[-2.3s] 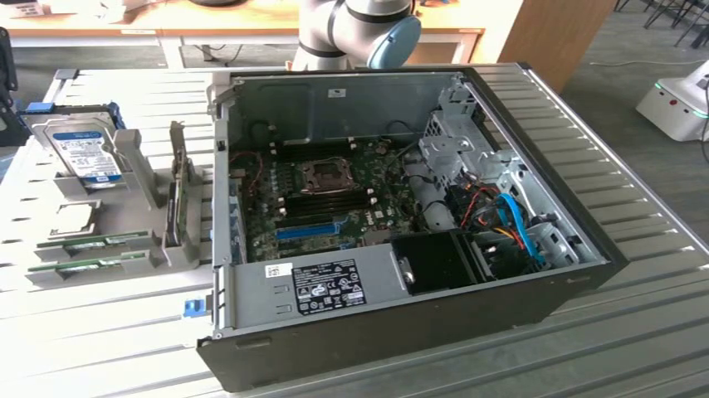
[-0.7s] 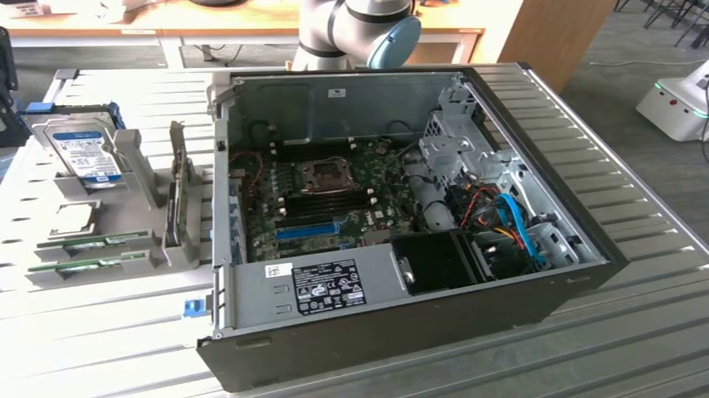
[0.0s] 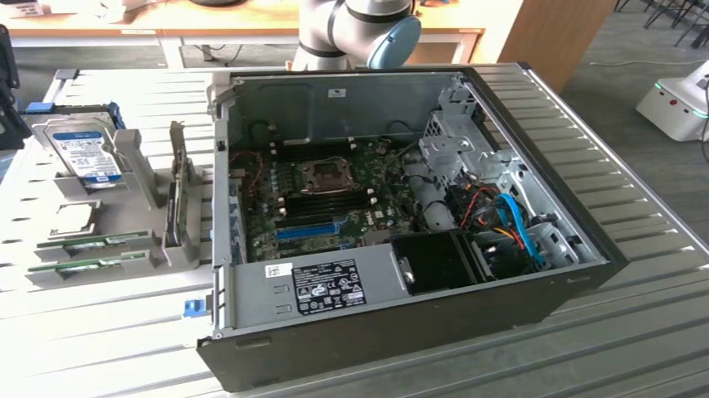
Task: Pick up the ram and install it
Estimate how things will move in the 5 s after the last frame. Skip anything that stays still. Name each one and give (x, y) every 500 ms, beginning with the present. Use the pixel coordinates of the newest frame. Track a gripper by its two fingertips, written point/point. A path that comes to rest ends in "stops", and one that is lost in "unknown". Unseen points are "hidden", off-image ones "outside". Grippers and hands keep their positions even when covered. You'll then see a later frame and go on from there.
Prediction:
black two-finger gripper: (14, 146)/(25, 134) (14, 146)/(25, 134) (14, 146)/(25, 134) (15, 148)/(26, 135) (18, 151)/(29, 139) (21, 157)/(33, 145) (25, 163)/(37, 150) (29, 168)/(41, 156) (33, 174)/(44, 161) (38, 180)/(49, 168) (44, 188)/(55, 176)

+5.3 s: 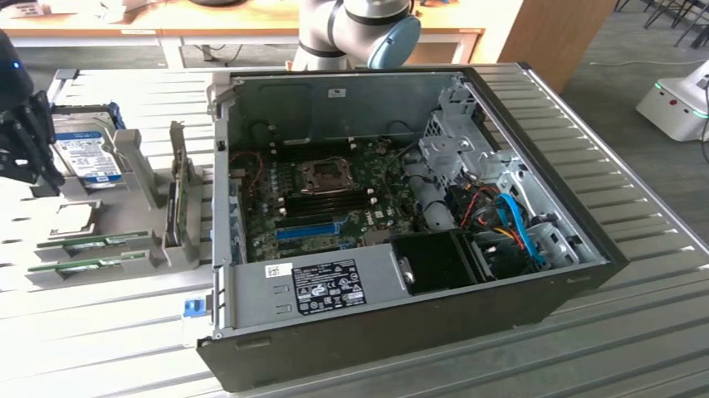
black two-finger gripper: (48, 193)/(59, 181) (50, 196)/(61, 184) (53, 200)/(64, 187) (56, 203)/(66, 190) (59, 206)/(69, 194) (61, 209)/(71, 197) (64, 213)/(73, 200) (67, 216)/(75, 203) (69, 218)/(77, 206) stops

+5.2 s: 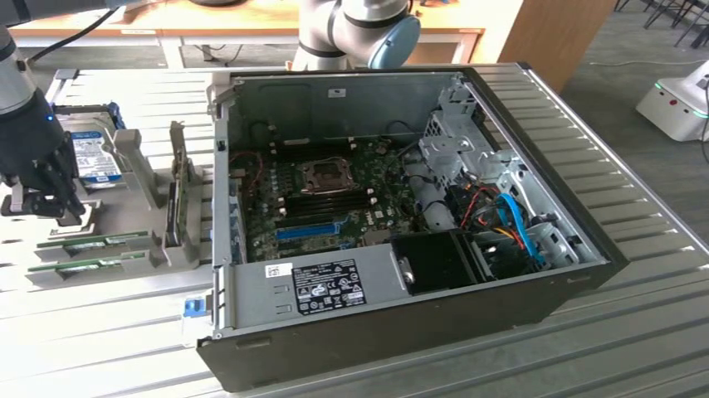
black two-finger gripper: (73, 223)/(80, 211) (73, 223)/(80, 211) (73, 223)/(80, 211) (73, 225)/(80, 213) (73, 228)/(79, 216) (73, 230)/(79, 218) (73, 232)/(79, 220) (73, 234)/(79, 222) (72, 237)/(78, 225) stops

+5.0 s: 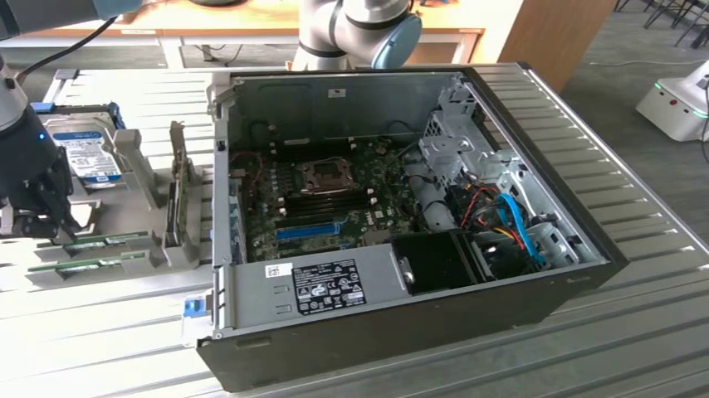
black two-finger gripper: (71, 241)/(76, 229) (72, 243)/(78, 230) (73, 244)/(79, 232) (74, 245)/(80, 233) (76, 247)/(81, 235) (78, 249)/(83, 237) (80, 251)/(84, 239) (82, 254)/(86, 242) stops

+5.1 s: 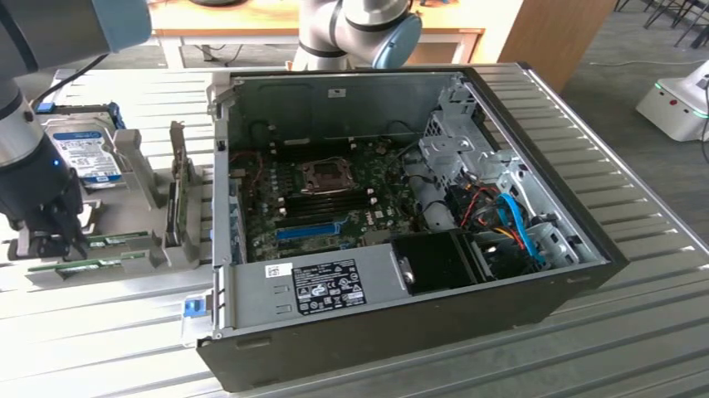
black two-finger gripper: (81, 258)/(85, 245) (81, 258)/(85, 246) (82, 259)/(86, 247) (85, 259)/(89, 247) (88, 258)/(93, 246) (91, 258)/(96, 246) (95, 258)/(99, 246) (98, 258)/(103, 246) stops

